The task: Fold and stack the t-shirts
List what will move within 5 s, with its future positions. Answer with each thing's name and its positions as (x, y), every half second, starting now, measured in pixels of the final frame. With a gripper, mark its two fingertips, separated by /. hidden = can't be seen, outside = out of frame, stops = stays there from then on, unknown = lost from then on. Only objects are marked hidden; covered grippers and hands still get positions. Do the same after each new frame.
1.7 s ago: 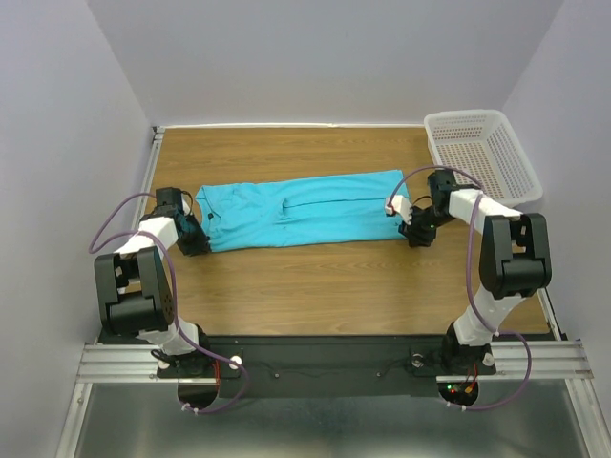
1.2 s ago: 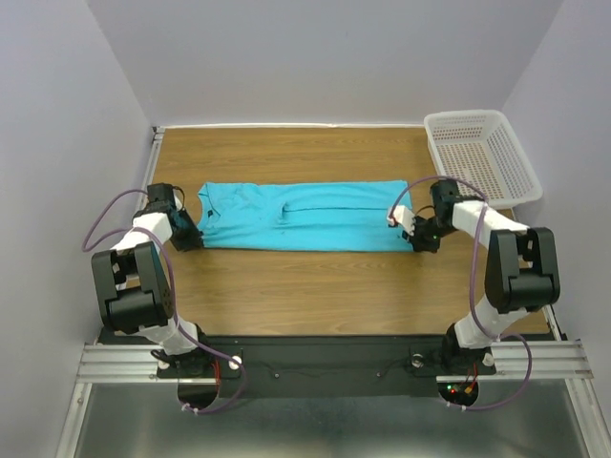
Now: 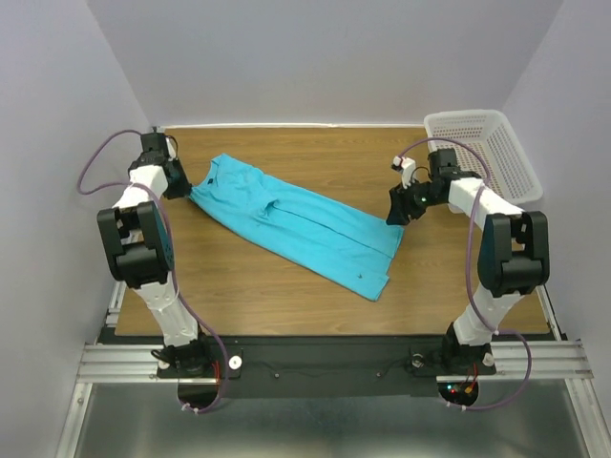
turquoise t-shirt: (298, 225) (297, 225) (296, 225) (313, 232) (334, 241) (343, 244) (343, 244) (343, 244) (343, 244) (343, 244) (349, 223)
robot's left gripper: (183, 194)/(189, 192) (152, 172)/(182, 161) (158, 189)/(186, 178) (181, 191)/(206, 181) (238, 167)/(261, 163) (186, 177)/(212, 168) (205, 226)/(227, 214) (208, 225)/(229, 214) (209, 225)/(229, 214) (210, 225)/(230, 214) (217, 228)/(235, 216)
robot's right gripper: (386, 222)/(396, 215) (389, 228)/(399, 222) (393, 230)/(395, 229) (415, 249)/(415, 249) (442, 256)/(452, 253) (371, 184)/(383, 177) (299, 180)/(312, 176) (305, 180)/(316, 178) (299, 183)/(305, 182) (305, 181)/(305, 181) (334, 156)/(334, 156)

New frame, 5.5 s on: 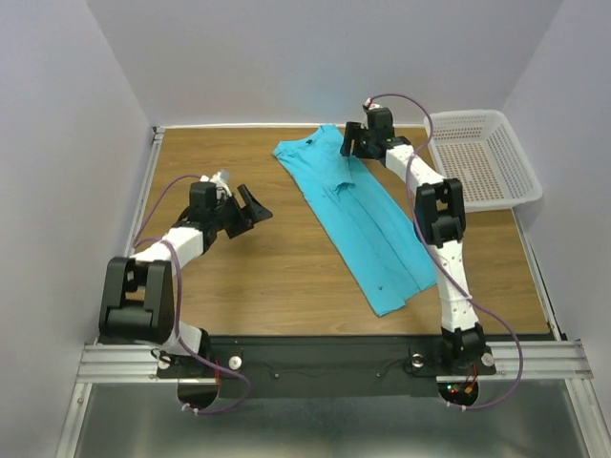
turquoise t-shirt: (361, 219) (361, 219) (361, 219) (351, 218) (327, 216) (303, 213) stops
robot's left gripper: (253, 224)/(270, 213) (277, 194)/(290, 183) (295, 183)/(301, 177) (296, 182)/(296, 182) (258, 191)/(258, 191) (236, 184)/(236, 184) (213, 174)/(227, 165) (244, 214)/(265, 208) (306, 278)/(326, 286) (319, 291)/(340, 306) (332, 294)/(342, 303)
robot's right gripper: (342, 151)/(361, 152) (360, 172)/(379, 157) (385, 194)/(405, 181) (393, 191)/(413, 179) (391, 195)/(411, 182) (389, 204)/(406, 189) (394, 245)/(394, 218) (396, 267)/(385, 242) (392, 267)/(383, 250) (392, 263)/(386, 248) (404, 253)/(402, 238)

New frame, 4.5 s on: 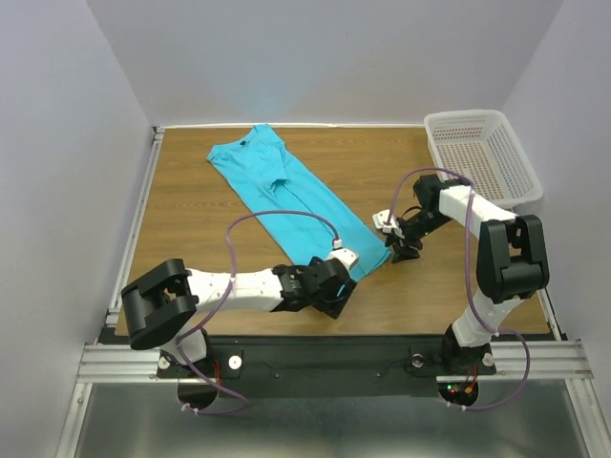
turquoise t-shirt: (299, 212) (299, 212) (299, 212) (299, 212) (298, 212) (297, 212) (296, 212) (292, 206) (286, 199) (282, 193) (280, 190)
robot's left gripper: (319, 291)/(340, 306) (332, 294)/(342, 303) (341, 296)/(341, 296) (336, 301)/(336, 301) (335, 304)/(335, 304) (331, 302)/(331, 302) (331, 297)/(331, 297) (324, 281)/(324, 281) (299, 246)/(299, 246) (271, 216)/(271, 216) (260, 204)/(260, 204)
robot's right gripper: (392, 263)/(386, 248) (404, 253)/(402, 238) (402, 255)/(399, 241) (391, 270)/(384, 254) (384, 271)/(378, 257) (379, 262)/(379, 261) (377, 261)/(377, 260) (368, 244)/(368, 244) (349, 206)/(349, 206) (318, 192)/(318, 192) (310, 180)/(310, 180)

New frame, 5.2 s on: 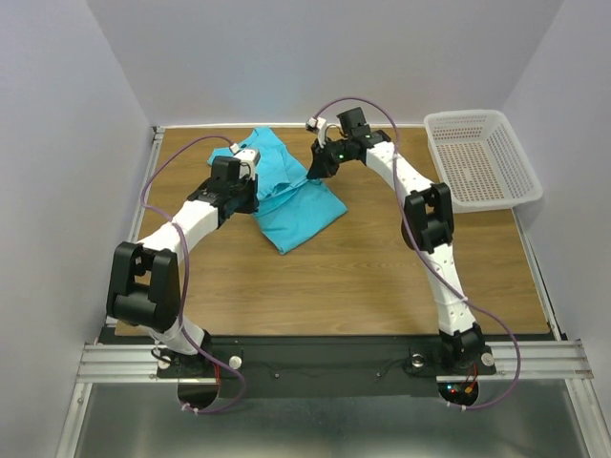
turquoise t-shirt: (279, 189) (276, 186) (275, 185) (275, 185) (275, 185) (275, 185) (275, 185) (275, 185) (275, 185) (275, 185) (284, 204)
robot's left gripper: (257, 203)/(257, 203) (249, 195)/(249, 195) (247, 186)/(247, 186) (245, 189)/(245, 189) (238, 181)/(246, 180) (222, 169)/(233, 168) (253, 233)/(262, 230) (262, 238)/(270, 235) (275, 248)/(283, 244) (273, 240)/(280, 235) (290, 257)/(290, 257)
robot's right gripper: (307, 177)/(307, 177) (297, 167)/(297, 167) (297, 162)/(297, 162) (297, 162)/(297, 162) (292, 168)/(303, 157) (304, 172)/(313, 162) (329, 195)/(345, 188) (330, 200)/(343, 199) (332, 202)/(337, 202) (336, 203)/(337, 203) (348, 219)/(348, 219)

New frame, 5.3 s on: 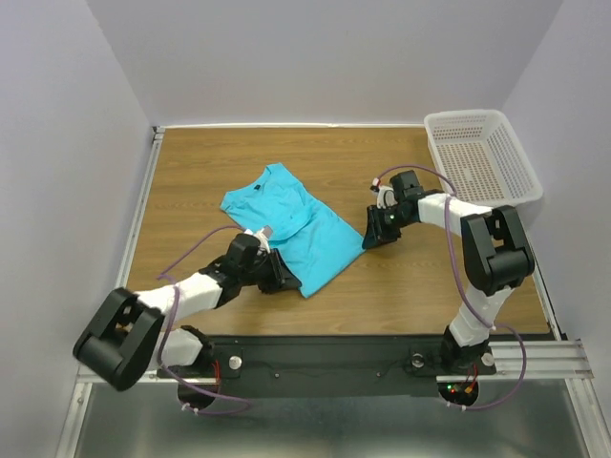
robot's left gripper: (296, 284)/(300, 282) (293, 258)/(301, 256) (309, 234)/(310, 234) (288, 229)/(291, 230) (269, 210)/(274, 211) (262, 213)/(276, 216) (296, 267)/(316, 277) (305, 296)/(324, 311) (307, 290)/(321, 300) (304, 301)/(317, 309) (313, 292)/(327, 301)
robot's right gripper: (363, 246)/(369, 246) (360, 223)/(366, 219) (365, 219)/(366, 219) (369, 218)/(370, 218) (373, 217)/(375, 215) (380, 258)/(373, 235) (374, 262)/(363, 243) (391, 247)/(384, 228) (389, 250)/(382, 232) stops

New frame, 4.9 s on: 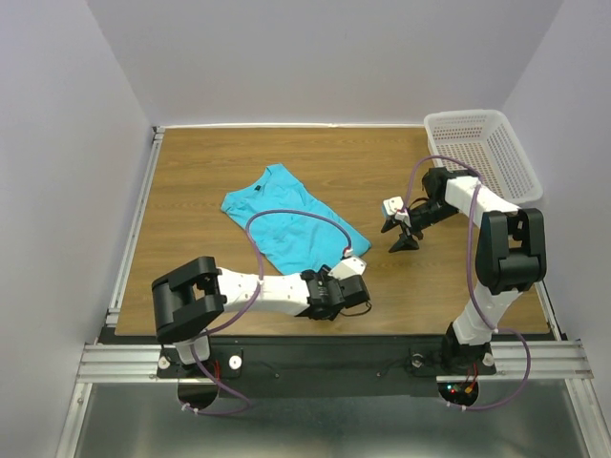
turquoise t-shirt: (296, 230) (296, 230) (296, 230) (296, 230) (295, 230) (291, 226) (285, 215) (279, 204) (270, 197) (266, 191) (264, 189)
robot's left gripper: (315, 293)/(328, 303) (311, 287)/(322, 295) (312, 292)/(320, 297) (317, 293)/(317, 293) (317, 293)/(317, 293) (312, 293)/(312, 293) (294, 257)/(294, 257) (256, 207)/(256, 207) (238, 185)/(238, 185) (230, 180)/(230, 180) (222, 178)/(222, 178)
robot's right gripper: (388, 252)/(382, 234) (388, 252)/(381, 235) (387, 255)/(379, 237) (373, 259)/(363, 243) (367, 255)/(361, 244) (363, 247)/(363, 247) (352, 219)/(352, 219) (311, 170)/(311, 170) (297, 157)/(297, 157) (289, 148)/(289, 148) (282, 146)/(282, 146)

